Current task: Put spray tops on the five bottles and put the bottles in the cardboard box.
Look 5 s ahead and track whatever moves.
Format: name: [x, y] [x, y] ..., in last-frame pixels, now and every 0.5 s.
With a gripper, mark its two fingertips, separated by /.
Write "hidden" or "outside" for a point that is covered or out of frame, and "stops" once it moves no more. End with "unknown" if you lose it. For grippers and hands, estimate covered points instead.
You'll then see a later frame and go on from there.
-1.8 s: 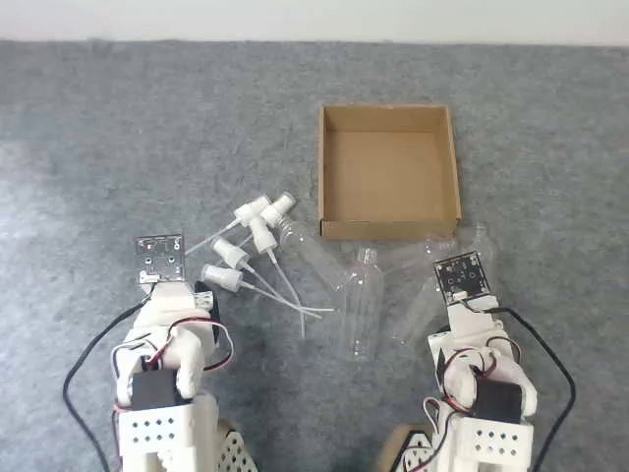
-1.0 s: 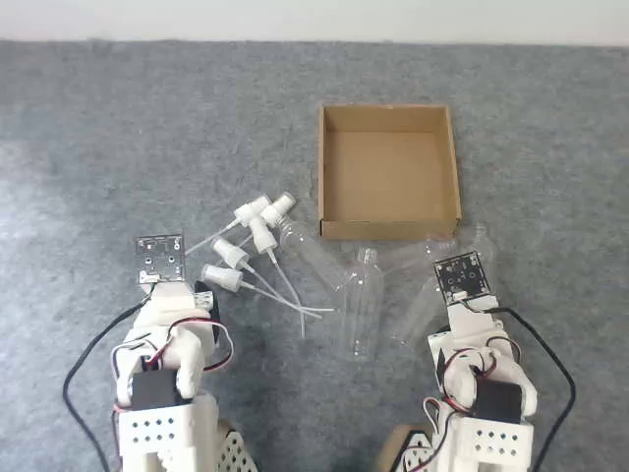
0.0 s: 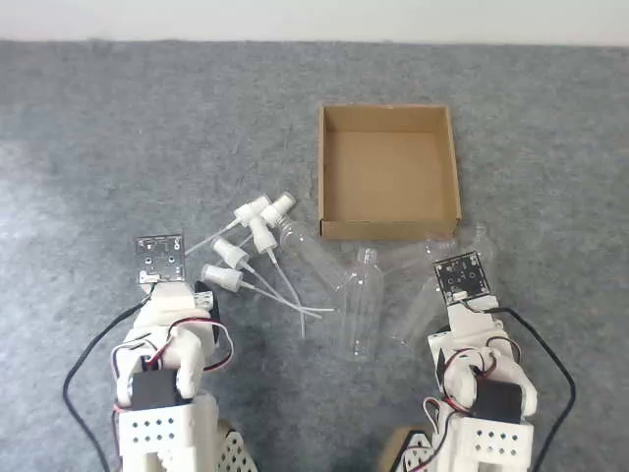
clear plastic bottle: [482, 272] [482, 272] [484, 268] [484, 265] [484, 265] [484, 265] [512, 266] [552, 285] [568, 293] stops
left gripper: [187, 287]/[199, 283] [187, 287]/[199, 283] [187, 287]/[199, 283] [187, 287]/[199, 283] [187, 287]/[199, 283] [187, 287]/[199, 283] [187, 287]/[199, 283] [156, 295]/[168, 294] [152, 277]/[166, 277] [171, 255]/[189, 250] [194, 278]/[224, 262]
right gripper: [448, 304]/[458, 301] [452, 303]/[462, 300] [483, 299]/[493, 298] [494, 293]/[507, 293] [473, 262]/[507, 245] [470, 276]/[505, 259] [496, 280]/[528, 263] [530, 304]/[565, 282] [546, 316]/[581, 291] stops

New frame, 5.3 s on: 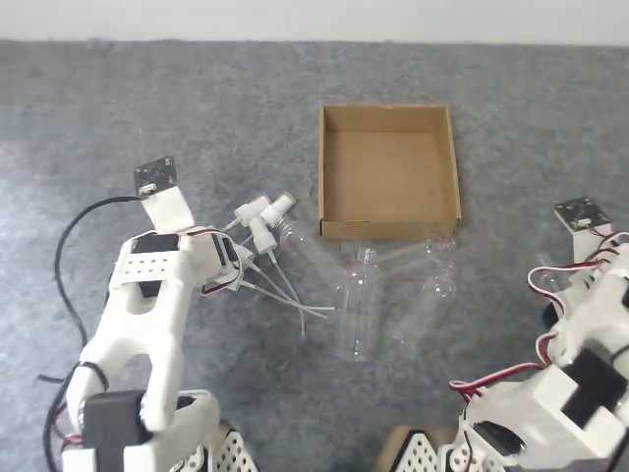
white spray top with tube: [252, 287] [246, 314] [225, 332] [216, 334] [209, 333] [202, 332] [208, 309] [213, 285] [211, 281] [206, 282] [201, 283]
left gripper: [197, 285]/[233, 265] [202, 293]/[228, 278] [210, 294]/[234, 293] [208, 293]/[231, 295] [204, 293]/[226, 294] [200, 292]/[221, 293] [201, 263]/[223, 264] [202, 235]/[225, 235] [199, 228]/[222, 227] [195, 227]/[218, 225] [191, 225]/[214, 223]
right gripper: [548, 319]/[583, 292] [548, 319]/[583, 292] [548, 319]/[583, 292] [548, 319]/[583, 292] [548, 319]/[583, 292] [548, 319]/[583, 292] [551, 317]/[585, 291] [554, 315]/[588, 290] [548, 308]/[582, 283] [541, 300]/[575, 275] [533, 292]/[567, 266]

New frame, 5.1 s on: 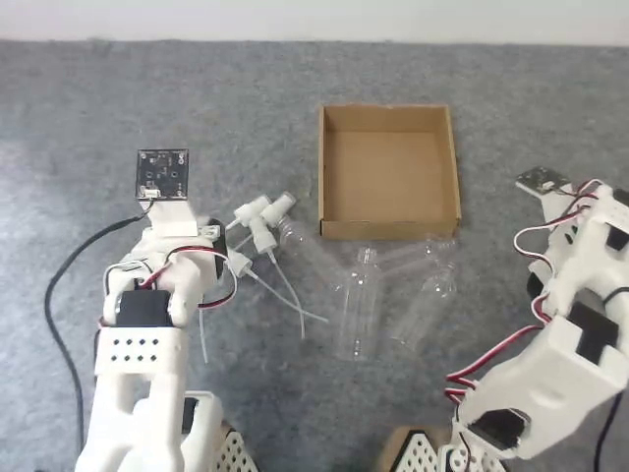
clear plastic bottle: hidden hidden hidden [320, 266] [306, 280] [302, 282] [312, 271] [307, 275] [307, 275] [308, 268] [312, 253]
clear plastic bottle: [313, 256] [313, 256] [313, 256] [308, 254] [297, 250] [292, 248] stops
clear plastic bottle: [361, 307] [361, 307] [361, 307] hidden hidden hidden [337, 319] stops
white spray top with tube: [200, 283] [200, 283] [199, 271] [170, 201] [160, 190] [175, 205] [198, 206] [200, 193] [232, 207] [271, 220] [283, 223]
white spray top with tube: [259, 227] [259, 227] [259, 227] [257, 226] [251, 222] stops
left gripper: [191, 225]/[213, 222] [191, 225]/[213, 222] [188, 210]/[210, 207] [137, 148]/[164, 138] [110, 156]/[140, 142] [126, 176]/[156, 163] [155, 173]/[184, 164] [152, 161]/[182, 150] [188, 173]/[217, 165] [236, 190]/[264, 183] [248, 190]/[277, 188]
right gripper: [532, 290]/[565, 265] [534, 296]/[568, 270] [528, 223]/[562, 204] [353, 254]/[386, 230] [286, 301]/[314, 269] [280, 303]/[308, 271] [286, 286]/[317, 256] [283, 293]/[313, 261] [281, 293]/[313, 261] [279, 282]/[311, 248] [274, 252]/[308, 213]

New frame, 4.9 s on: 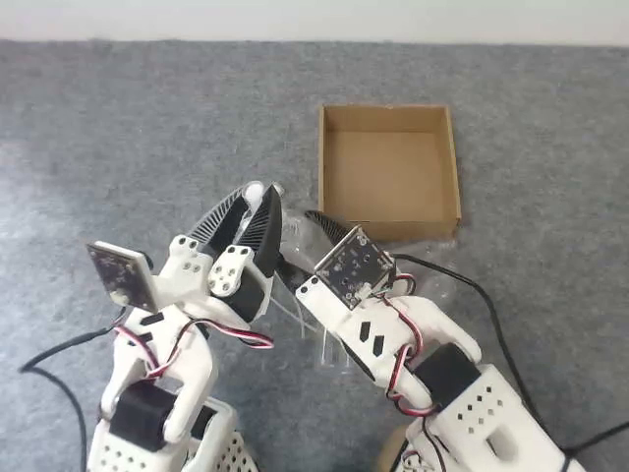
clear plastic bottle: [311, 253] [316, 255] [318, 255] [329, 227] [339, 199] [349, 171] [310, 183] [326, 174] [357, 131] [355, 135] [350, 119]
white spray top with tube: [280, 221] [294, 229] [299, 231] [310, 198] [320, 164] [331, 131] [289, 141] [308, 133] [350, 93] [351, 102] [346, 88]
left gripper: [245, 187]/[273, 185] [263, 201]/[292, 202] [269, 201]/[297, 205] [258, 199]/[298, 206] [246, 198]/[299, 207] [235, 197]/[301, 208] [265, 202]/[324, 236] [271, 203]/[328, 229] [232, 208]/[292, 227] [178, 236]/[235, 233] [178, 236]/[235, 233]
right gripper: [272, 251]/[307, 212] [281, 256]/[314, 216] [283, 256]/[316, 216] [294, 220]/[333, 187] [305, 185]/[349, 157] [316, 149]/[366, 128] [275, 167]/[325, 143] [291, 161]/[342, 138] [328, 103]/[376, 90] [331, 117]/[372, 107] [327, 93]/[369, 87]

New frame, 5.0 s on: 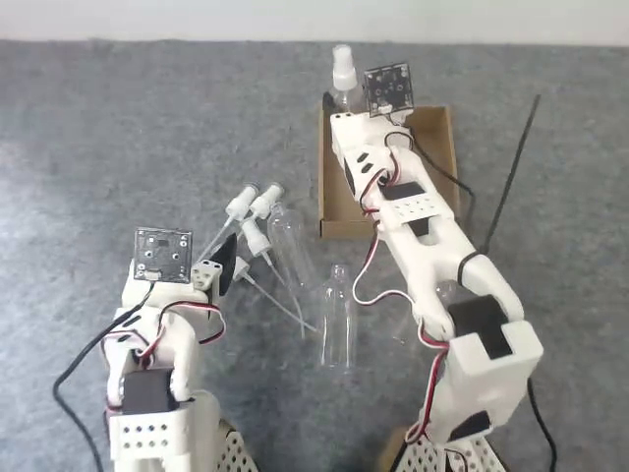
clear plastic bottle: [350, 119] [351, 124] [352, 128] [353, 133] stops
white spray top with tube: [346, 88] [349, 92] [351, 97] [354, 101] stops
right gripper: [327, 93]/[369, 87] [328, 98]/[370, 93] [329, 103]/[371, 99] [330, 107]/[372, 105] [331, 108]/[375, 105] [332, 108]/[378, 105] [334, 106]/[381, 103] [335, 92]/[383, 91] [344, 110]/[392, 111] [363, 174]/[410, 178] [382, 238]/[429, 246]

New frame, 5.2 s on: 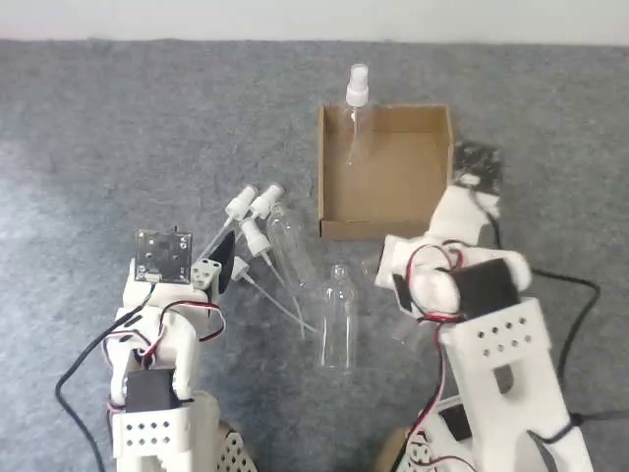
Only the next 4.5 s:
clear plastic bottle: [425, 310] [425, 310] [425, 310] hidden hidden hidden [459, 284] [459, 284] hidden [511, 282]
right gripper: [390, 264]/[436, 273] [395, 299]/[441, 311] [398, 306]/[441, 317] [401, 306]/[442, 316] [417, 306]/[458, 319] [458, 310]/[497, 329] [479, 298]/[517, 322] [446, 270]/[487, 292] [444, 270]/[482, 293] [470, 293]/[507, 289]

